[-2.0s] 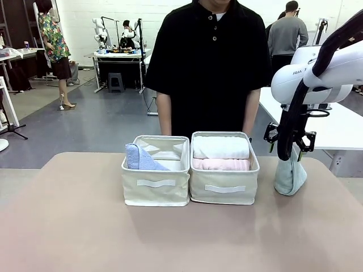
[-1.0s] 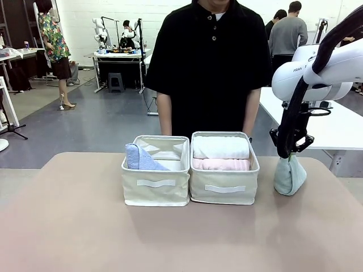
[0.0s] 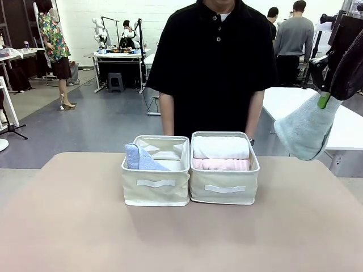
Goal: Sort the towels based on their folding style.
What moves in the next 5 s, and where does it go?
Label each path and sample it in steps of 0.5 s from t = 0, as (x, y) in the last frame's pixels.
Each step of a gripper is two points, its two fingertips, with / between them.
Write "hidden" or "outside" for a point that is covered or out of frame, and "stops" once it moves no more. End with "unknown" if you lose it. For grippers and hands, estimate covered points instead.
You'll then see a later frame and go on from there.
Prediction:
mint green triangle-folded towel: (308, 129) (308, 131) (280, 128) (213, 115) (182, 109) (176, 112) (170, 120) (164, 128) (164, 136) (165, 144) (167, 151)
robot's right gripper: (330, 107)/(322, 107) (328, 112)/(320, 112) (317, 109)/(310, 109) (216, 98)/(211, 101) (196, 89)/(193, 91) (196, 89)/(193, 92) (186, 94)/(184, 97) (178, 107)/(177, 111) (175, 116)/(174, 119) (177, 125)/(177, 128) (177, 136)/(177, 138)

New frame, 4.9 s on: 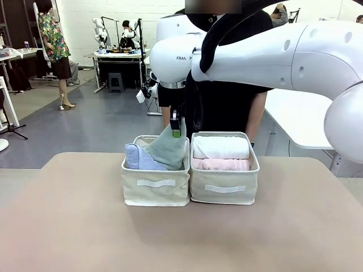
robot's right gripper: (178, 134)/(177, 137) (174, 141)/(174, 144) (175, 147)/(175, 150) (176, 148)/(175, 154) (177, 145)/(176, 154) (177, 141)/(176, 155) (177, 139)/(175, 152) (170, 122)/(170, 138) (195, 106)/(190, 125) (269, 100)/(256, 122) (307, 116)/(289, 134)

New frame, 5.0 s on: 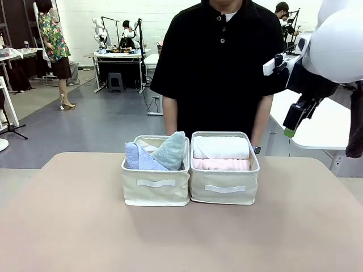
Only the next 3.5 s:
robot's right gripper: (307, 116)/(289, 134) (305, 115)/(287, 133) (308, 114)/(294, 131) outside outside outside outside outside

